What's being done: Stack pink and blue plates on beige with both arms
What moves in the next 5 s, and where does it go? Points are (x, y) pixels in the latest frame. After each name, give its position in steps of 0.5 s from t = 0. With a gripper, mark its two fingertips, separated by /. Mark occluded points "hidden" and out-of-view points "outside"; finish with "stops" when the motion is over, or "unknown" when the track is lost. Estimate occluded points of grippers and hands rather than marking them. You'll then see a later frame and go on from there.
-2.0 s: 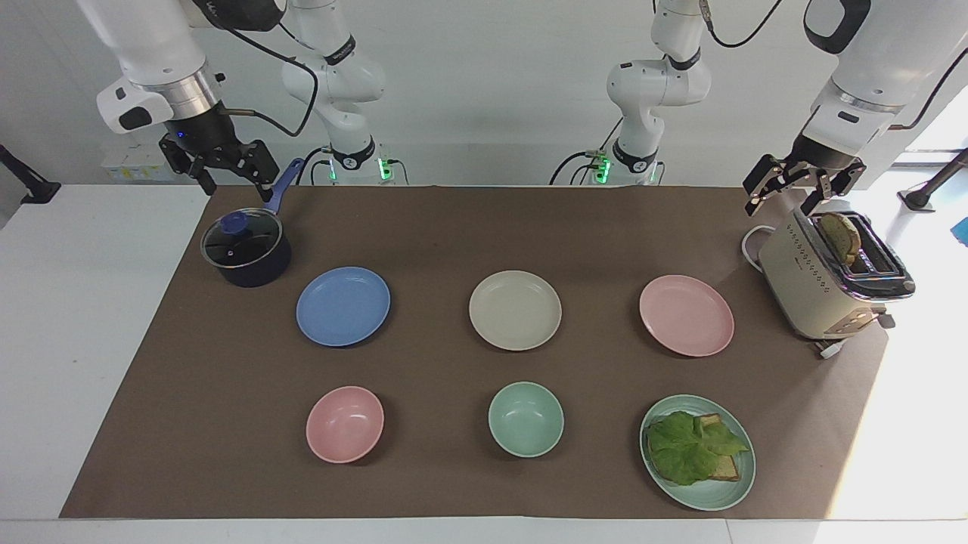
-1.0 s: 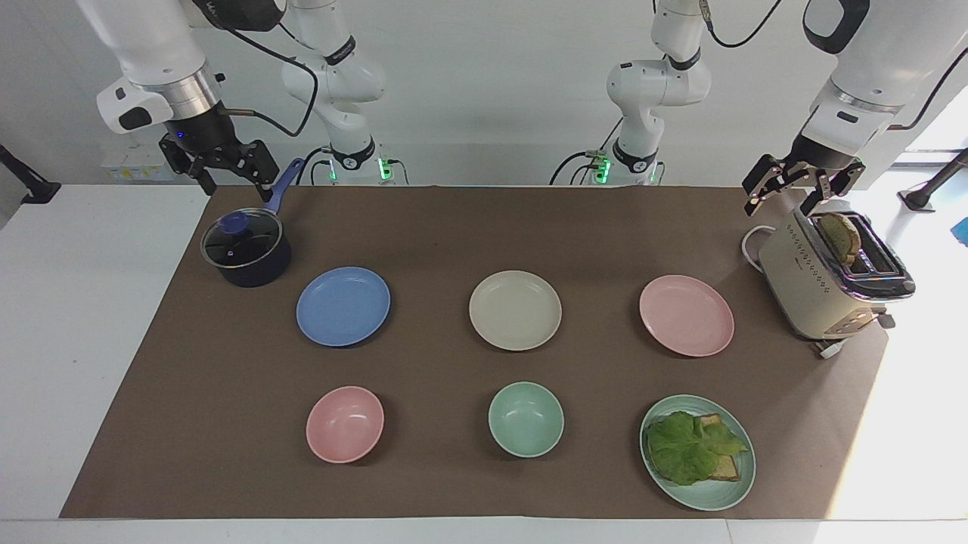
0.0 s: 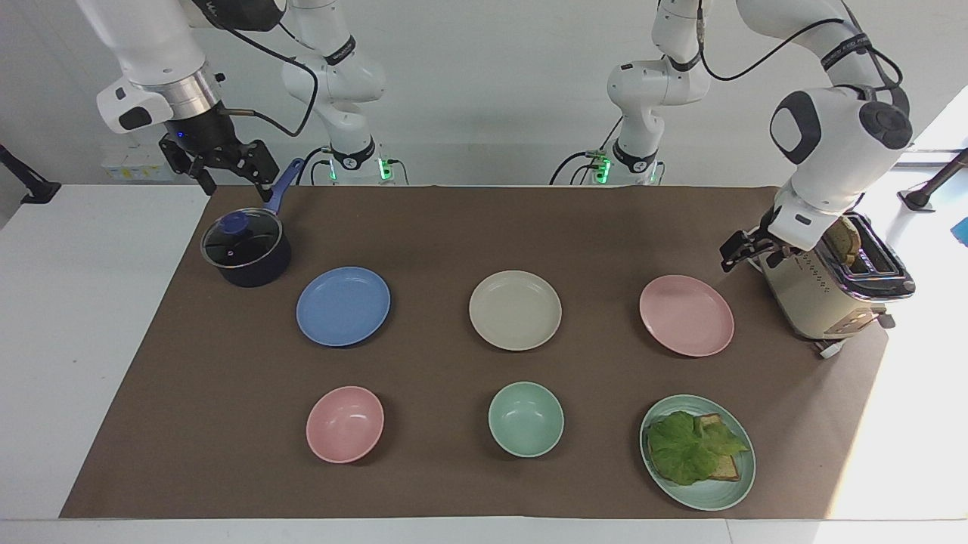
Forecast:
pink plate: (687, 314) (687, 314) (686, 314) (682, 311) (673, 288) (596, 283) (524, 296) (517, 307) stops
robot's left gripper: (727, 269)/(768, 264) (702, 295)/(738, 288) (697, 295)/(729, 284) (710, 292)/(715, 290) (713, 264)/(715, 264) (614, 250)/(616, 250) (564, 278)/(566, 277) (559, 286)/(585, 277) (692, 290)/(733, 284) (768, 239)/(819, 235) (770, 236)/(822, 232)
robot's right gripper: (213, 191)/(266, 197) (213, 191)/(266, 197) (213, 191)/(266, 197) (213, 191)/(266, 197) (211, 191)/(263, 197) (209, 191)/(262, 198) (210, 191)/(262, 197) (208, 190)/(260, 197) (207, 191)/(259, 198) (208, 204)/(261, 210) (237, 254)/(286, 259)

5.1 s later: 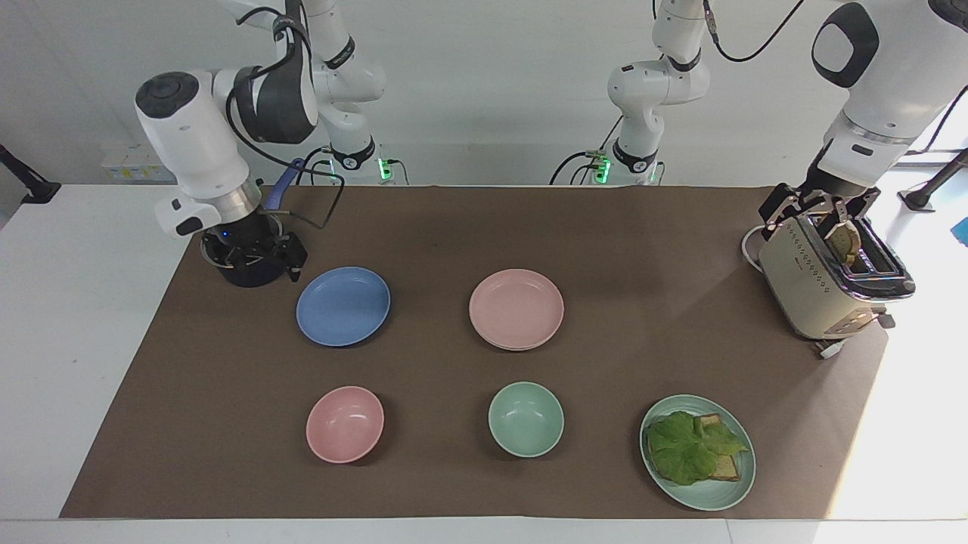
blue plate: (343, 305) (343, 305) (343, 305) (343, 305) (351, 311) (359, 312) (396, 307) (464, 302) (501, 299) (513, 307) (515, 307)
robot's right gripper: (245, 271)/(293, 276) (265, 309)/(310, 314) (271, 311)/(312, 313) (286, 307)/(317, 307) (307, 309)/(311, 309) (311, 309)/(312, 309) (336, 297)/(338, 297) (418, 300)/(420, 300) (453, 297)/(455, 297) (465, 304)/(467, 304) (458, 307)/(481, 305)

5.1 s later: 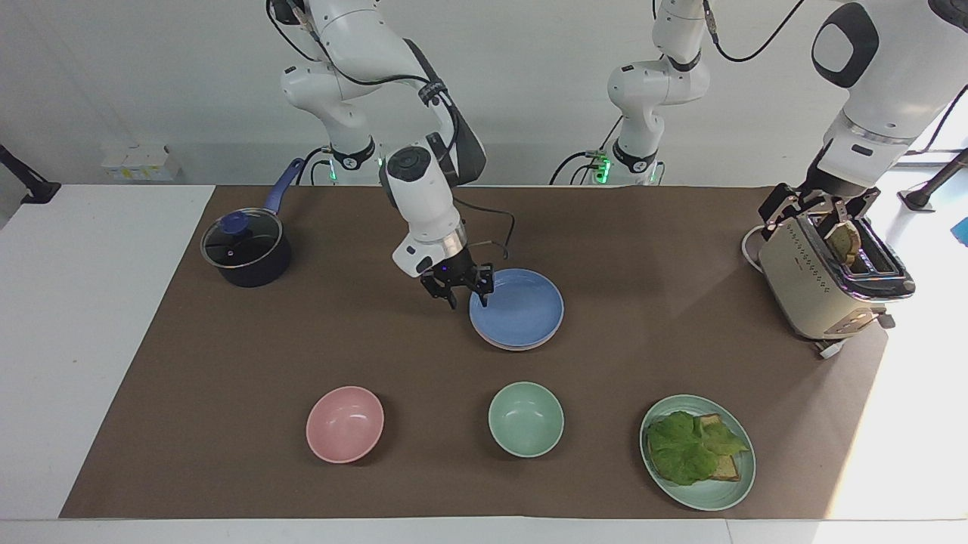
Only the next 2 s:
robot's right gripper: (455, 306)/(482, 304) (354, 284)/(398, 288) (250, 251)/(298, 258) (235, 208)/(284, 216) (237, 197)/(287, 204)

